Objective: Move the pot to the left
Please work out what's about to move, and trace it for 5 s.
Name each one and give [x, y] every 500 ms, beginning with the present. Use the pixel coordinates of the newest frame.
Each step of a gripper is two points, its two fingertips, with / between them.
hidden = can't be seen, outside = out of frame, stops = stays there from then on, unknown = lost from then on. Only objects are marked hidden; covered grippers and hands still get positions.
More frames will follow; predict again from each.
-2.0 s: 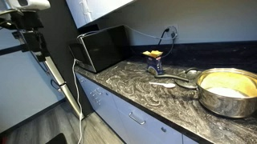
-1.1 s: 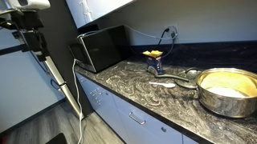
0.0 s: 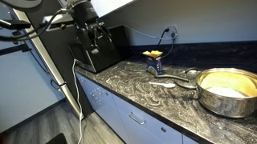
steel saucepan with black handle: [226, 92] [226, 92] [226, 92] [226, 92] [226, 92] [226, 92] [226, 91] [226, 91] [226, 91] [227, 89] [230, 88]
gripper: [103, 58]/[112, 49] [117, 73]/[127, 63] [125, 73]/[136, 62] [153, 74]/[163, 64] [165, 77]/[174, 66] [171, 81]/[179, 70] [175, 86]/[183, 75] [179, 87]/[183, 81] [181, 85]/[181, 84] [184, 79]/[184, 78] [189, 74]/[190, 73]

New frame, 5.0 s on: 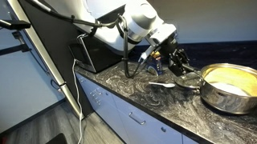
steel saucepan with black handle: [230, 88] [229, 88] [223, 83] [207, 71] [184, 68] [171, 68] [162, 67] [146, 64] [129, 64] [117, 63] [116, 57]
gripper: [189, 74]/[190, 73] [187, 77]/[188, 76] [180, 73]/[180, 72] [166, 67]/[166, 66] [145, 67]/[145, 66] [140, 70]/[140, 69] [134, 68]/[134, 67] [121, 68]/[121, 67] [107, 69]/[106, 69] [100, 69]/[100, 69] [103, 61]/[102, 61]

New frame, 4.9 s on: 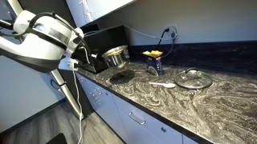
steel saucepan with black handle: [115, 57] [120, 55] [124, 61] [126, 65] [128, 67] [130, 68] stops
gripper: [102, 63]/[101, 63] [108, 61]/[107, 61] [111, 67]/[110, 67] [113, 70]/[113, 70] [116, 72]/[115, 72] [117, 74]/[116, 73] [119, 74]/[116, 73] [121, 75]/[113, 73] [119, 76]/[110, 75] [116, 68]/[107, 67] [115, 56]/[107, 56]

